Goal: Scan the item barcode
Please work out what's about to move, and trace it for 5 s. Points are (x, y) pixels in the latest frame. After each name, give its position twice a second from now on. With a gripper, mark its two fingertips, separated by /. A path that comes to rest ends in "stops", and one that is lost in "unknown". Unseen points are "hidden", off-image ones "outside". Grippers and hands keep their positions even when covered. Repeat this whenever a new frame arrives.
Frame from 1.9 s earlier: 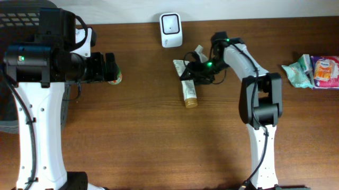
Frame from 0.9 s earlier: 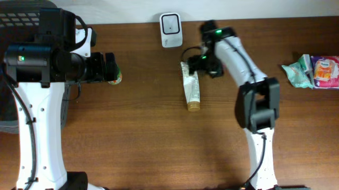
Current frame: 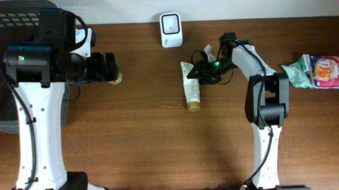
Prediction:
white tube with gold cap: (191, 86) (191, 86) (191, 86) (191, 86) (191, 86) (193, 87) (195, 73) (195, 50) (190, 37) (183, 29) (174, 63)
robot's left gripper: (85, 75)/(117, 70) (85, 76)/(117, 71) (87, 67)/(119, 63) (152, 64)/(176, 60) (178, 86)/(199, 80) (189, 87)/(197, 85) (189, 87)/(189, 87) (200, 63)/(200, 63) (185, 29)/(185, 29) (185, 28)/(185, 28) (175, 63)/(175, 63)
robot's right gripper: (189, 78)/(198, 82) (230, 53)/(254, 58) (239, 54)/(263, 59) stops

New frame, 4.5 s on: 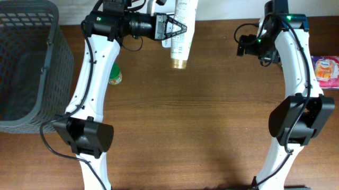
white tube with gold cap: (183, 29) (174, 63) (179, 75) (183, 88) (183, 88) (183, 88) (184, 88) (188, 89) (192, 90) (196, 89) (195, 84)
robot's left gripper: (185, 28)/(185, 28) (175, 63)/(175, 63) (176, 86)/(186, 83) (136, 63)/(160, 56) (126, 67)/(151, 62) (118, 68)/(143, 62) stops
robot's right gripper: (239, 54)/(263, 59) (239, 54)/(263, 59) (239, 54)/(263, 59) (224, 52)/(245, 60) (181, 78)/(196, 83) (172, 81)/(188, 80) (182, 90)/(186, 90) (178, 86)/(178, 86) (203, 86)/(210, 89) (184, 87)/(204, 84) (196, 84)/(197, 84)

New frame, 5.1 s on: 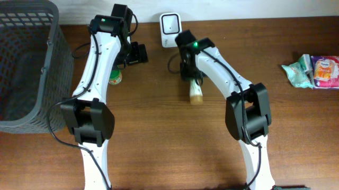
white tube with gold cap: (195, 83) (176, 35) (189, 27) (257, 48) (288, 57) (285, 55) stops
small jar with green lid: (112, 73) (112, 73) (112, 73) (112, 73) (112, 73) (112, 73) (112, 73) (112, 73) (124, 74) (175, 78) (198, 75)
robot's left gripper: (118, 69)/(143, 62) (118, 69)/(143, 62) (118, 69)/(143, 62) (118, 69)/(143, 62) (118, 69)/(143, 62) (118, 69)/(143, 62) (104, 62)/(130, 57) (102, 74)/(125, 69) (112, 76)/(129, 73) (168, 82)/(183, 82) (194, 75)/(213, 77)
robot's right gripper: (193, 76)/(194, 76) (172, 15)/(172, 15) (172, 20)/(172, 20) (289, 37)/(289, 37) (298, 48)/(302, 52) (284, 33)/(302, 50) (280, 36)/(297, 55) stops

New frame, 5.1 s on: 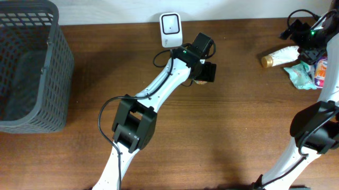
small jar with green lid: (201, 74) (201, 74) (201, 74) (211, 75) (213, 75) (213, 75) (213, 75) (214, 78) (214, 80) stops
robot's left gripper: (192, 74)/(212, 76) (185, 57)/(209, 58) (193, 67)/(212, 68) (204, 77)/(225, 79) (122, 63)/(148, 59) (110, 74)/(134, 68) stops
robot's right gripper: (279, 36)/(297, 54) (279, 36)/(297, 54) (279, 36)/(297, 54) (279, 36)/(297, 54) (281, 32)/(298, 51) (214, 61)/(236, 70) (204, 60)/(224, 73) (206, 73)/(219, 80) (207, 82)/(223, 75) (198, 74)/(220, 79) (207, 70)/(220, 82)

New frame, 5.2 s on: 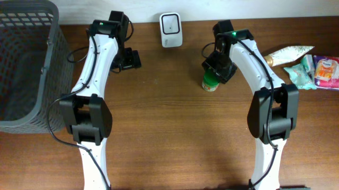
small jar with green lid: (211, 80) (211, 82) (211, 83) (208, 82) (205, 82) (202, 82) (192, 61) (186, 50) (183, 48) (179, 38) (177, 20)
robot's right gripper: (207, 71)/(219, 81) (205, 74)/(223, 76) (207, 74)/(222, 84) (205, 76)/(217, 84) (197, 74)/(217, 86) (196, 78)/(208, 86) (193, 55)/(199, 66) (191, 44)/(191, 56) (184, 51)/(188, 60) (176, 35)/(185, 39) (169, 18)/(181, 20)

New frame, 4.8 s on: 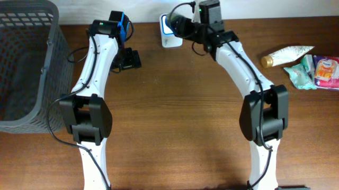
small jar with green lid: (177, 23) (177, 13) (179, 18) (245, 35) (287, 55) (282, 72) (277, 74) hidden (277, 74) stops
robot's right gripper: (171, 25)/(183, 27) (169, 14)/(182, 15) (171, 19)/(185, 19) (233, 12)/(248, 16) (290, 55)/(305, 63) (280, 60)/(300, 71) (290, 51)/(314, 68) (242, 93)/(273, 100) (245, 111)/(277, 117) (240, 110)/(267, 115) (238, 111)/(264, 110)

